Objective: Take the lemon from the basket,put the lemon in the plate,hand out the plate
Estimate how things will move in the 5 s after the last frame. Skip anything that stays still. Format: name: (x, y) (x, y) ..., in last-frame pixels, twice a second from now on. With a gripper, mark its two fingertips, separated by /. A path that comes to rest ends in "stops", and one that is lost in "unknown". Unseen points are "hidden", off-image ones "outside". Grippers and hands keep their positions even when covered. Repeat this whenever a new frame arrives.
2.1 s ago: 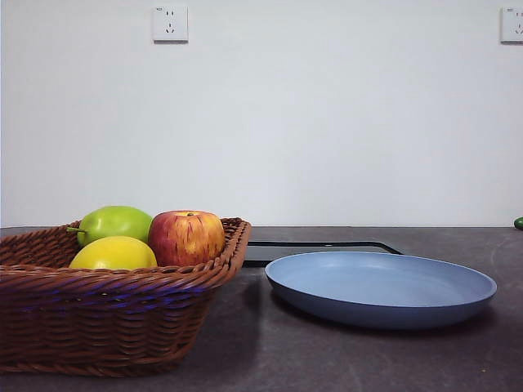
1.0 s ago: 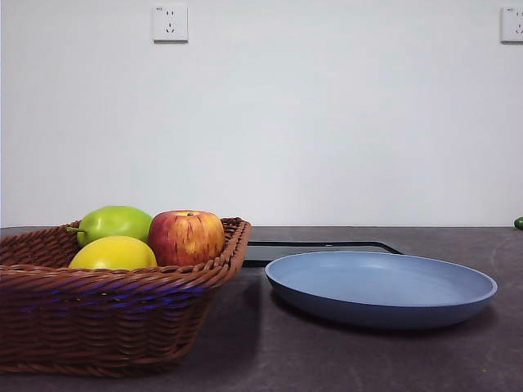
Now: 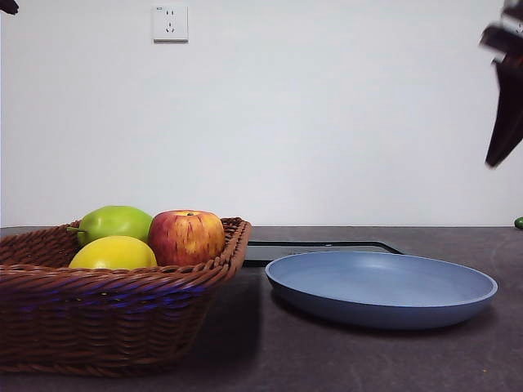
yellow lemon: (113, 268) (113, 268) (113, 268) (113, 268) (113, 268) (114, 268) (115, 268) hidden (279, 30) (293, 114) (324, 115)
blue plate: (381, 290) (381, 290) (385, 277) (384, 186) (385, 145) (385, 145) (372, 143) (344, 140) (287, 138) (291, 149) (296, 146)
left gripper: outside outside outside outside (66, 215)/(146, 189) (80, 268)/(162, 261) (75, 281)/(159, 276) outside (245, 34)/(319, 21) (267, 115)/(331, 116) (274, 117)/(351, 105)
right gripper: (489, 167)/(521, 176) (453, 274)/(498, 286) (467, 266)/(477, 270) (464, 179)/(474, 182) (465, 140)/(476, 143) (465, 140)/(476, 143) (454, 141)/(465, 144) (430, 142)/(442, 144) (393, 140)/(410, 145) (395, 145)/(412, 147) (398, 145)/(415, 148)

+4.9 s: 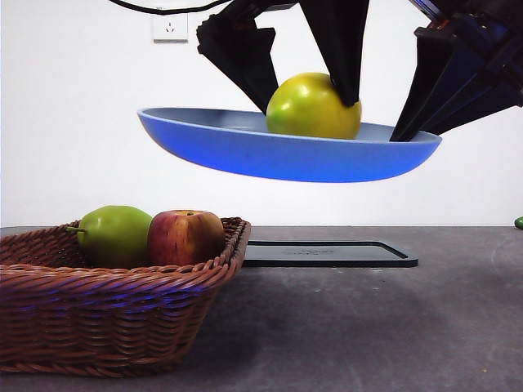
yellow lemon: (314, 112) (360, 128) (320, 145) (321, 208) (322, 232) stops
blue plate: (289, 144) (321, 157) (316, 159) (319, 217) (321, 243) stops
right gripper: (393, 143)/(411, 146) (415, 154)/(427, 155) (385, 152)/(393, 154) (378, 212)/(386, 215) (380, 173)/(390, 179) (382, 81)/(395, 87) outside outside outside outside outside

